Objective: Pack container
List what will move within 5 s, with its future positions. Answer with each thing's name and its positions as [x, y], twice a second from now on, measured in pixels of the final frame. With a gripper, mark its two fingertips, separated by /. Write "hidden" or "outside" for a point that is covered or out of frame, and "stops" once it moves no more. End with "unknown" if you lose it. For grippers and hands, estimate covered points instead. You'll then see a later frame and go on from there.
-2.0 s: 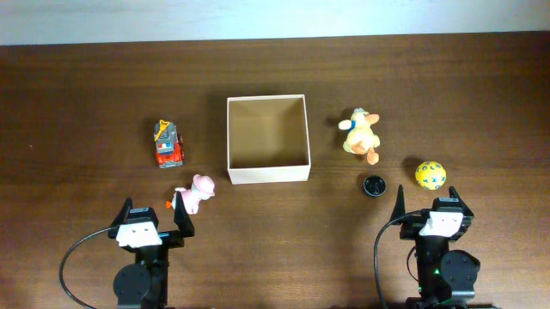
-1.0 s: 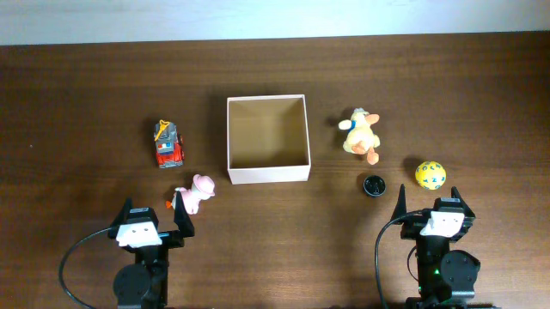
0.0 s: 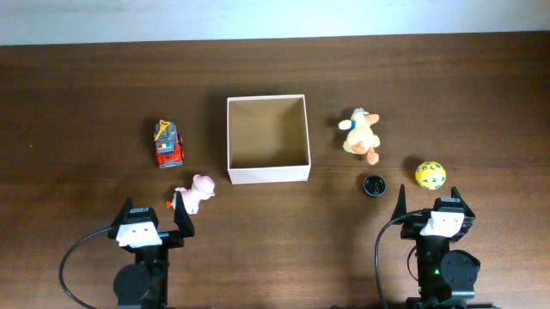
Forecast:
robot's right gripper: [404, 186]/[451, 188] [404, 186]/[451, 188] [404, 186]/[451, 188] [404, 186]/[451, 188] [404, 186]/[451, 188] [404, 186]/[451, 188] [404, 186]/[451, 188] [404, 186]/[451, 188] [404, 186]/[451, 188] [404, 186]/[451, 188] [422, 173]/[477, 178]

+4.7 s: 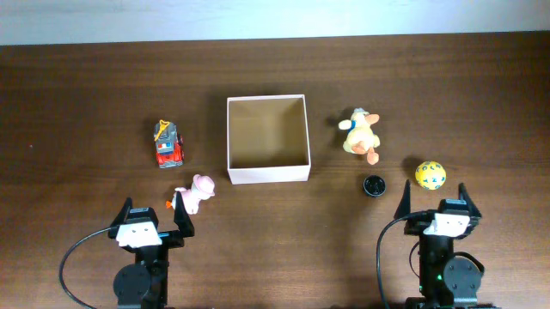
yellow plush duck: [361, 136] [361, 136] [361, 136] [361, 136] [361, 136] [361, 136] [361, 136] [361, 136] [364, 115] [338, 82] [296, 86]
robot's right gripper: [409, 181]/[459, 184] [428, 172]/[486, 178] [437, 148]/[490, 158] [407, 49]/[456, 51] [380, 62]/[420, 62] [355, 96]/[392, 95] [344, 120]/[381, 118] [346, 131]/[379, 129] [356, 129]/[369, 129] [350, 60]/[362, 59] [275, 91]/[285, 88]

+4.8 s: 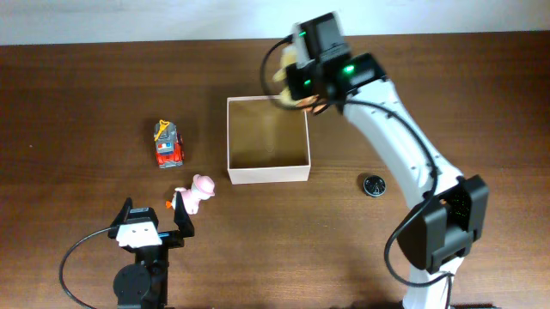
yellow plush duck: [298, 81] [292, 93] [285, 105] [284, 114] [285, 122] [287, 129] [286, 134] stops
robot's right gripper: [289, 80]/[300, 77] [279, 107]/[288, 104] [274, 106]/[283, 103] [274, 109]/[283, 106] [279, 117]/[285, 115] [280, 125]/[295, 121] [274, 112]/[294, 107] [324, 92]/[352, 89] [345, 115]/[380, 112] [365, 133]/[403, 132] [369, 154]/[405, 153]

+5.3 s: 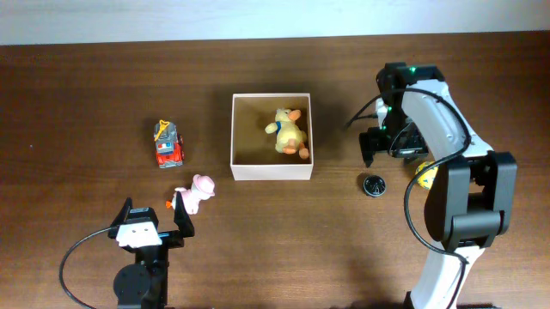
small black round cap: [374, 185] [374, 185] [374, 185] [374, 185] [372, 185] [372, 163] [365, 120] hidden hidden hidden [292, 147]
robot's right gripper: [368, 166]/[404, 163] [359, 193]/[393, 190] [358, 191]/[388, 188] [361, 191]/[384, 189] [363, 190]/[382, 189] [361, 169]/[381, 167] [356, 115]/[376, 113] [314, 106]/[333, 100] [282, 121]/[301, 112] [275, 137]/[294, 128] [281, 153]/[300, 144]

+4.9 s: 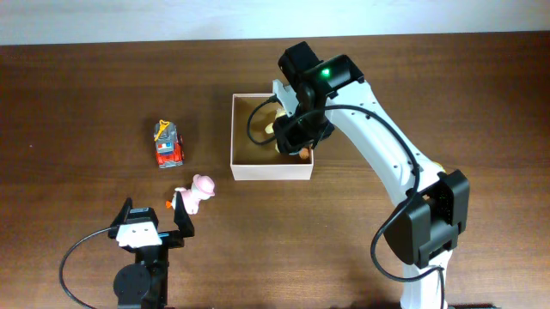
small black round cap: [292, 146] [294, 157] [293, 154] [292, 154] [292, 155] [306, 148] [302, 151] [299, 154] [296, 152] stops
robot's right gripper: [280, 150]/[299, 142] [284, 164]/[303, 156] [282, 162]/[301, 154] [282, 161]/[301, 153] [282, 160]/[301, 153] [294, 151]/[313, 146] [292, 157]/[311, 152] [286, 161]/[306, 156] [283, 155]/[302, 149] [280, 156]/[299, 150] [284, 161]/[303, 154]

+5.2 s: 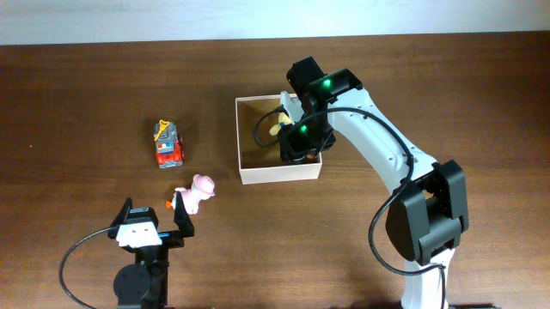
small black round cap: [295, 153] [296, 154] [289, 159] [282, 163] stops
robot's right gripper: [283, 159]/[302, 153] [285, 160]/[304, 154] [285, 164]/[309, 155] [283, 161]/[309, 153] [284, 117]/[311, 110] [329, 93]/[363, 88] [380, 85]/[419, 84] [406, 80]/[447, 80] [414, 74]/[456, 74] stops

